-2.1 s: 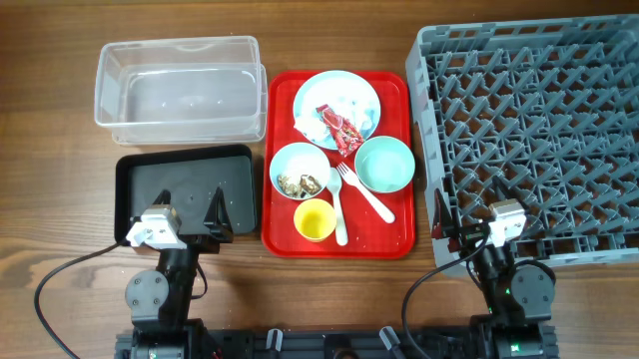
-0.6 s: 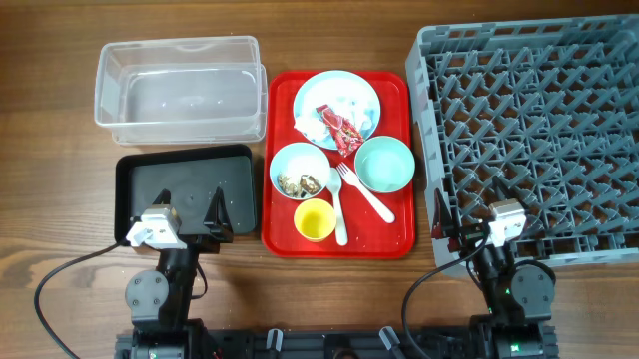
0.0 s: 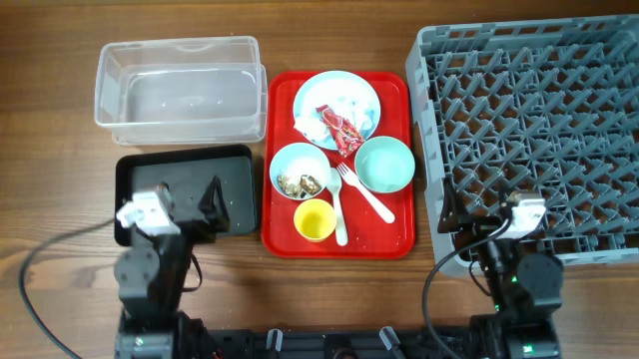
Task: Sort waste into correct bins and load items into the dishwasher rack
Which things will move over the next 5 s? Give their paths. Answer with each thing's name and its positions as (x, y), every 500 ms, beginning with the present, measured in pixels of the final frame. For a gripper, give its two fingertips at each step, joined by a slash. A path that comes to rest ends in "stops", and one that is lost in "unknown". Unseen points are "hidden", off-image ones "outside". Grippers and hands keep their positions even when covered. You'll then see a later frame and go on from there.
small crumpled white napkin: (312, 128) (312, 128) (312, 128) (312, 128) (281, 84) hidden (207, 107) (207, 107) (207, 107) hidden hidden
large crumpled white napkin: (351, 114) (351, 114) (351, 114) (351, 114) (351, 114) (351, 114) (353, 115) (343, 99) (325, 72) hidden hidden
robot's left gripper: (167, 184)/(215, 179) (169, 143)/(217, 126) (250, 65)/(300, 74) (293, 111)/(322, 120) (303, 105)/(303, 105) (203, 53)/(239, 50) (316, 81)/(354, 92) (327, 103)/(353, 111) (334, 97)/(334, 97) (220, 75)/(236, 73) (285, 87)/(317, 87)
robot's right gripper: (448, 181)/(495, 183) (451, 163)/(502, 173) stops

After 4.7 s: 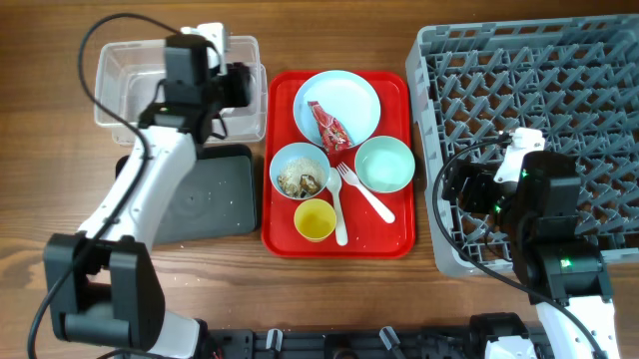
red snack wrapper: (329, 128) (329, 128) (330, 128) (336, 122) (286, 65) (238, 79) (211, 100) hidden (211, 100) stops
robot's left gripper: (231, 73)/(253, 73) (295, 77)/(326, 76) (316, 121)/(346, 121) (333, 121)/(333, 121) (294, 68)/(294, 68) (191, 90)/(218, 78) (205, 105)/(250, 90) (252, 105)/(298, 99) (240, 183)/(297, 184) (274, 200)/(324, 207) (298, 216)/(298, 216)
robot's right gripper: (448, 162)/(499, 173) (448, 162)/(499, 173) (448, 162)/(499, 173) (448, 162)/(499, 173) (448, 162)/(499, 172) (448, 163)/(499, 172) (446, 163)/(497, 172) (445, 173)/(497, 181) (445, 174)/(496, 181) (444, 176)/(496, 183) (444, 181)/(496, 189)

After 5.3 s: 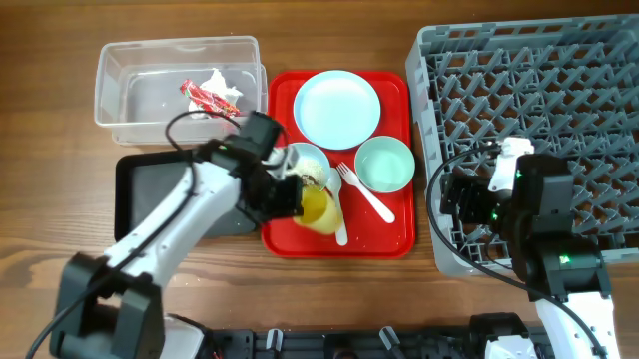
yellow cup: (318, 210) (329, 117) (357, 131) (363, 135) (363, 135) (363, 137) (363, 138) (363, 139) (361, 144) (364, 139) (370, 130)
robot's left gripper: (302, 209)/(302, 209) (316, 123)/(316, 123) (344, 138)/(344, 138) (351, 142)/(351, 142) (351, 143)/(351, 143) (352, 144)/(352, 144) (353, 144)/(353, 144) (353, 146)/(353, 145) (354, 145)/(354, 145) (355, 141)/(355, 141) (360, 137)/(360, 137)
robot's right gripper: (444, 178)/(495, 185) (373, 169)/(391, 153) (369, 151)/(367, 131) (362, 154)/(358, 135) (360, 146)/(358, 133) (361, 140)/(359, 127) (361, 140)/(359, 128) (362, 139)/(359, 130) (362, 142)/(359, 136) (363, 139)/(360, 132) (363, 137)/(360, 129)

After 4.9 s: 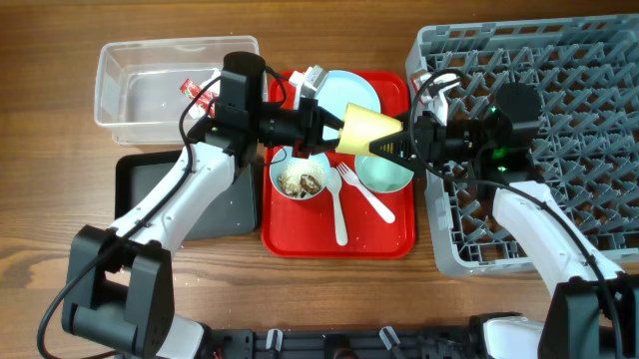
yellow cup: (369, 131) (370, 127) (371, 126) (372, 126) (372, 126) (370, 127) (370, 127) (368, 132) (368, 130) (379, 89) (440, 87)
robot's left gripper: (359, 137)/(359, 137) (361, 138)/(361, 138) (361, 136)/(361, 136) (362, 135)/(362, 135) (362, 136)/(362, 135) (360, 136)/(364, 131) (356, 134)/(360, 128) (322, 115)/(324, 108) (300, 103)/(302, 98) (275, 121)/(283, 117) (266, 123)/(275, 119)
robot's right gripper: (363, 138)/(360, 131) (363, 136)/(360, 129) (364, 135)/(360, 126) (364, 133)/(361, 118) (364, 130)/(361, 118) (364, 131)/(361, 118) (364, 131)/(361, 118) (363, 136)/(359, 122) (362, 134)/(359, 121) (367, 96)/(382, 96) (416, 95)/(444, 101)

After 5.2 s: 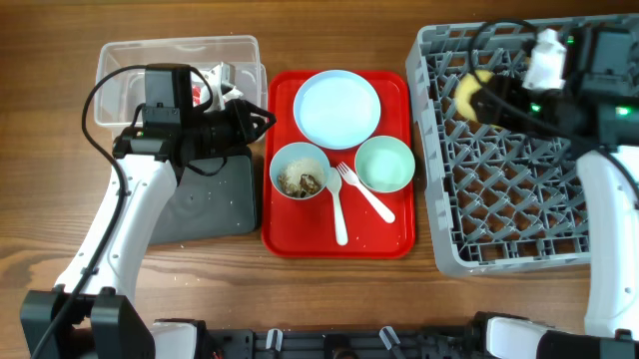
yellow cup: (477, 96) (564, 140) (624, 179) (618, 194) (613, 190) stops
light blue bowl: (300, 171) (300, 171) (300, 171) (300, 171) (300, 171) (300, 171) (300, 171) (298, 170) (292, 167) (284, 165) (260, 169)
robot's left gripper: (266, 123)/(274, 119) (266, 123)/(274, 119) (265, 124)/(274, 120) (265, 125)/(274, 121) (256, 133)/(273, 126) (277, 147)/(302, 145) (313, 160)/(337, 163) (322, 168)/(329, 169) (319, 171)/(320, 171) (314, 165)/(314, 165) (248, 157)/(248, 157)
robot's right gripper: (473, 104)/(507, 116) (582, 145)/(615, 171) (618, 162)/outside (605, 173)/(637, 208) (600, 142)/(634, 188) (484, 101)/(535, 120) (477, 104)/(528, 121) stops

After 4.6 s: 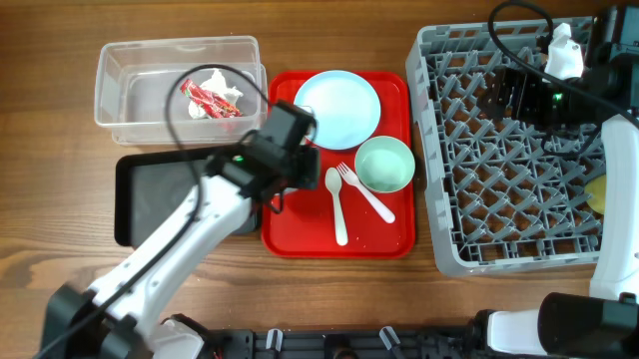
light blue bowl: (283, 165) (255, 170) (229, 173) (215, 168) (219, 171) (263, 173) (282, 181) (302, 190) stops
robot's left gripper: (306, 163)/(306, 163) (239, 162)/(239, 161) (224, 154)/(224, 154) (203, 150)/(203, 150) (211, 155)/(211, 155) (288, 166)/(288, 166) (330, 191)/(333, 192) (291, 174)/(309, 174) (235, 162)/(258, 155) stops
robot's right gripper: (476, 107)/(528, 124) (476, 107)/(528, 124) (476, 108)/(528, 125) (476, 108)/(528, 124) (476, 109)/(528, 125) (476, 109)/(528, 125) (476, 109)/(528, 125) (467, 111)/(519, 125) (383, 144)/(431, 140) (371, 148)/(417, 140) (379, 165)/(409, 161)

